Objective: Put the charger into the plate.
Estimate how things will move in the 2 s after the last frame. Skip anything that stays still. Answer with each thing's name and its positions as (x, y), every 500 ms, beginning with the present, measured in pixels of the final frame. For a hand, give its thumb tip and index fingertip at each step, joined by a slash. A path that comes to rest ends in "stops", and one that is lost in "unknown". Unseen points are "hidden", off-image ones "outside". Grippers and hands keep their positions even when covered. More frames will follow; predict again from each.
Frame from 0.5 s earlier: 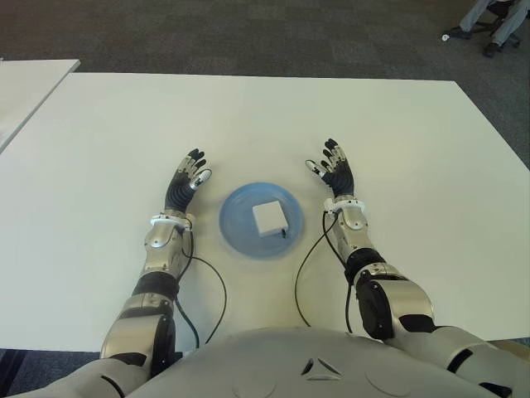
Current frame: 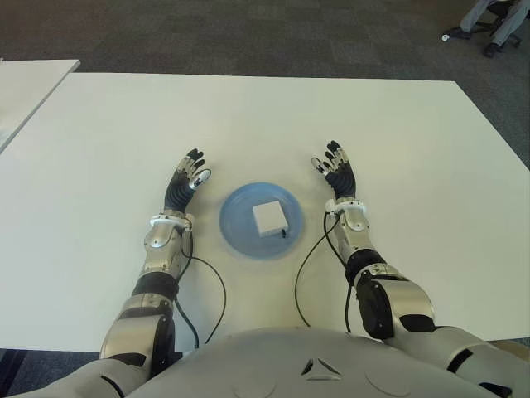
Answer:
right robot hand: (313, 160)/(333, 141) (314, 162)/(329, 143) (311, 164)/(326, 145) (309, 167)/(324, 147) (306, 169)/(321, 148)

